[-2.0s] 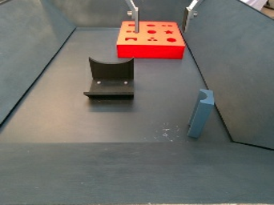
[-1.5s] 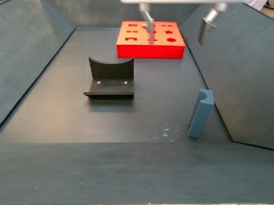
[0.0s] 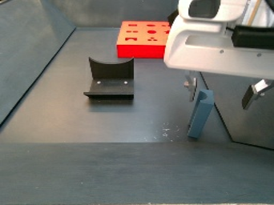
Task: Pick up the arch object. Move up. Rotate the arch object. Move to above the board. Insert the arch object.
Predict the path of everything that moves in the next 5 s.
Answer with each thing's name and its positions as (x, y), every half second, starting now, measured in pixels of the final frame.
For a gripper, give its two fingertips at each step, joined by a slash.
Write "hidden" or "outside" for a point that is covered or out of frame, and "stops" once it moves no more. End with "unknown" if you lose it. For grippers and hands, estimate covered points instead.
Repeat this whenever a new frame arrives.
blue arch block: (201, 113) (201, 113) (212, 114) (209, 112) (208, 105) (213, 81) (192, 39) (177, 5) (178, 5) (178, 11) (176, 29)
gripper: (194, 98)/(241, 105) (193, 106)/(238, 112) (203, 110)/(223, 113) (201, 107)/(221, 110) (199, 102)/(219, 105) (201, 78)/(224, 81) (183, 31)/(203, 34) outside outside outside (169, 25)/(185, 25)

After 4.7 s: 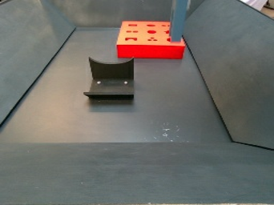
blue arch block: (178, 15) (175, 39) (171, 58) (169, 66) (168, 69) stops
gripper: (171, 8)/(189, 8) (167, 36)/(183, 36) (165, 55)/(179, 55) (163, 66)/(176, 66) (154, 64)/(185, 64) (156, 44)/(190, 44) (158, 39)/(192, 43) (160, 37)/(191, 46) (163, 36)/(188, 48) (168, 35)/(183, 49) (171, 35)/(179, 50)

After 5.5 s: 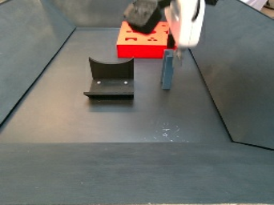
blue arch block: (168, 69) (168, 69) (171, 54) (176, 34) (181, 13) (180, 1) (174, 0) hidden hidden hidden hidden
gripper: (170, 49)/(176, 66) (169, 63)/(172, 71) (173, 49)/(175, 56) (178, 30)/(181, 36) (184, 6)/(188, 11) outside outside outside outside outside outside

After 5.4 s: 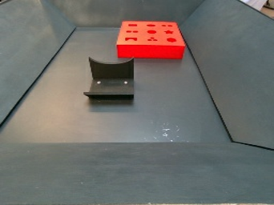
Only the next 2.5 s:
blue arch block: hidden (135, 5) (130, 15) (128, 21) (129, 23) (130, 27)
gripper: outside outside (124, 11)/(136, 11) (121, 21)/(132, 21) (125, 21)/(136, 20) (125, 26)/(135, 25)

